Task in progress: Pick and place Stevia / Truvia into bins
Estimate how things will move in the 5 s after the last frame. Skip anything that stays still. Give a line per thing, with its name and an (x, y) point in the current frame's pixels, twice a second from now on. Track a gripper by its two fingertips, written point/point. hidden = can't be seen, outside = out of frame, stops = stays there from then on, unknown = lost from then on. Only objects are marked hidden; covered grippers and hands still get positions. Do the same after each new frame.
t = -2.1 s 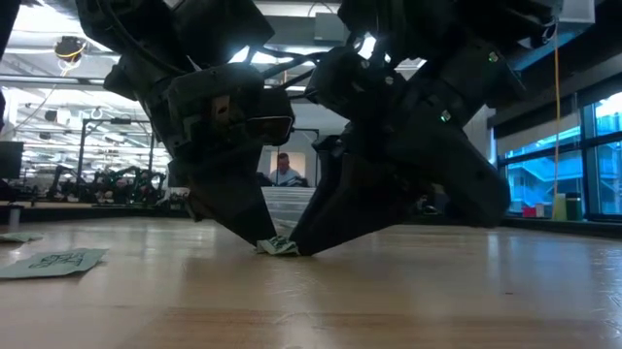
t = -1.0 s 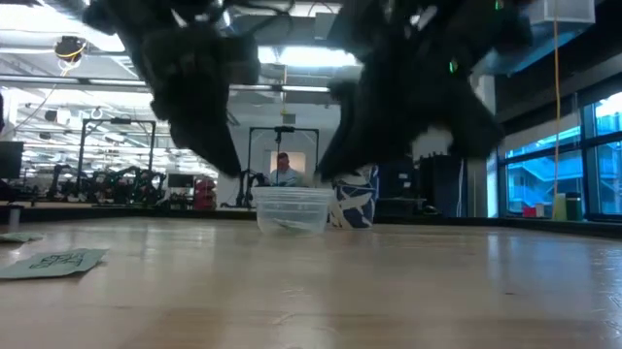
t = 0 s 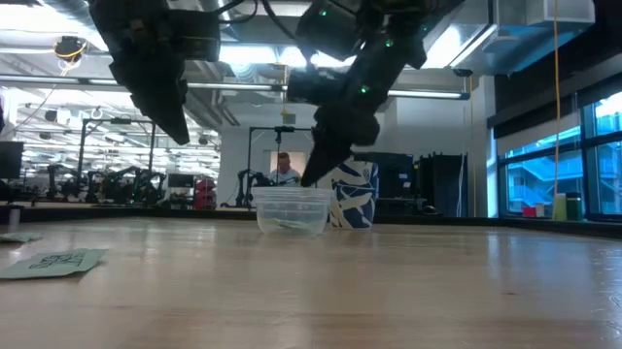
green sweetener packet: (295, 197) (295, 207) (295, 218) (294, 224) (294, 224) (294, 224) (294, 224) (294, 224) (294, 224) hidden hidden
green sweetener packet: (17, 238) (17, 238) (17, 238) (17, 238) (17, 238) (32, 239) (112, 245) (205, 248) (227, 249) (233, 249) (225, 249)
robot's left gripper: (188, 138)/(187, 135) (185, 140)/(184, 137) (141, 154)/(137, 152) (29, 147)/(22, 144) (25, 193)/(20, 192) (19, 241)/(17, 241) (122, 242)/(121, 241) (205, 261)/(205, 261) (218, 256)/(218, 256) stops
robot's right gripper: (303, 184)/(303, 184) (301, 181)/(301, 180) (305, 128)/(306, 130) (325, 129)/(326, 132) (333, 96)/(334, 104) (351, 99)/(351, 107) (349, 118)/(346, 124) (348, 193)/(338, 189) (324, 178)/(310, 171) (248, 254)/(241, 238) (244, 264)/(240, 246)

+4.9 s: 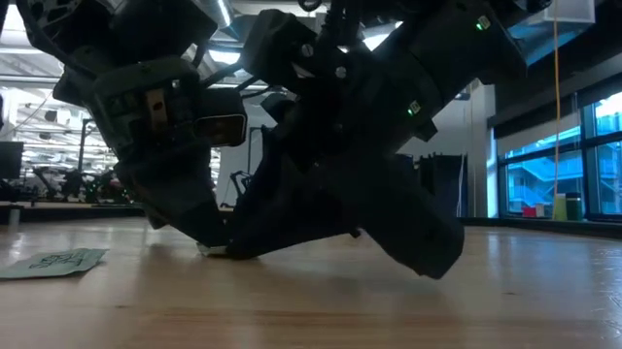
green sweetener packet: (226, 250) (222, 244) (245, 221) (277, 127) (286, 165) (292, 202) (296, 206) (297, 213) (297, 220) stops
green sweetener packet: (52, 264) (52, 264) (52, 264) (52, 264) (52, 264) (52, 264) (52, 264) (52, 265) (51, 265) (78, 269) (164, 259)
robot's left gripper: (219, 251)/(219, 251) (217, 251)/(217, 251) (218, 198)/(218, 191) (227, 126)/(226, 116) (226, 125)/(225, 114) (226, 125)/(225, 114) (223, 125)/(221, 114) (176, 128)/(167, 117) (90, 222)/(80, 221) (69, 281)/(64, 281) (156, 260)/(156, 260)
robot's right gripper: (241, 263)/(236, 243) (249, 260)/(249, 259) (268, 213)/(268, 213) (305, 62)/(305, 63) (294, 150)/(294, 150) (300, 186)/(300, 186) (298, 183)/(302, 181) (292, 117)/(297, 120) (277, 58)/(282, 71) (272, 61)/(273, 75) (241, 169)/(232, 158)

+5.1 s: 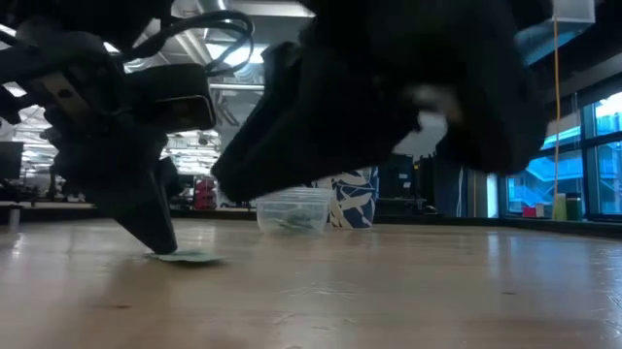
green sweetener packet: (184, 257) (189, 257) (191, 253) (197, 245) (226, 199) (271, 80) (290, 137) (295, 205) (295, 215) stops
robot's left gripper: (167, 258)/(167, 257) (183, 249)/(182, 249) (182, 244)/(181, 244) (182, 244)/(181, 244) (185, 217)/(183, 215) (205, 101)/(201, 92) (209, 92)/(206, 83) (209, 92)/(207, 83) (192, 96)/(186, 87) (14, 105)/(7, 101) outside
robot's right gripper: (229, 193)/(221, 177) (240, 277)/(229, 246) (234, 264)/(227, 240) (227, 263)/(226, 261) (247, 193)/(247, 193) (300, 66)/(300, 66) (300, 129)/(300, 129) (303, 187)/(303, 187) (298, 182)/(303, 182) (299, 147)/(304, 152) (295, 142)/(301, 148)

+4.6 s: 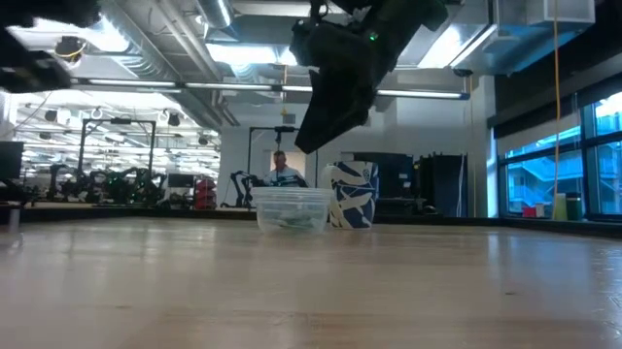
green sweetener packet: hidden hidden hidden hidden (171, 253) (243, 256) (242, 253) (233, 248) (242, 239) (268, 175) (281, 112)
robot's left gripper: outside outside outside outside (194, 267)/(194, 267) (248, 260)/(247, 260) (247, 260)/(247, 260) (243, 261)/(242, 261) (248, 246)/(247, 247) (246, 147)/(240, 145) (223, 106)/(221, 101)
robot's right gripper: (299, 147)/(305, 152) (295, 142)/(301, 148) (295, 141)/(301, 147) (317, 120)/(309, 126) (327, 151)/(308, 147) (328, 196)/(304, 180) (284, 295)/(264, 260) (280, 287)/(272, 273) (274, 271)/(273, 269) (287, 174)/(286, 173) (312, 120)/(311, 120)

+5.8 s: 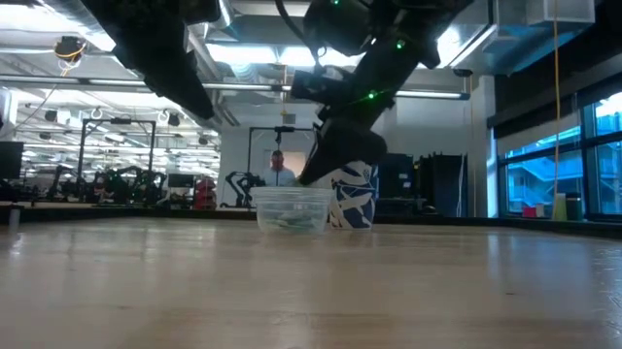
green sweetener packet: (290, 191) (292, 210) (293, 217) stops
robot's left gripper: (213, 111)/(211, 106) (213, 111)/(212, 106) (221, 103)/(220, 97) (242, 40)/(239, 27) outside (168, 38)/(166, 28) (167, 79)/(165, 70) (169, 90)/(169, 84) stops
robot's right gripper: (303, 183)/(303, 183) (301, 186)/(300, 180) (308, 88)/(310, 92) outside outside outside/(482, 10) outside/(509, 20) (501, 42)/(495, 59) (491, 81)/(486, 93) (491, 86)/(486, 96) (491, 86)/(486, 96)

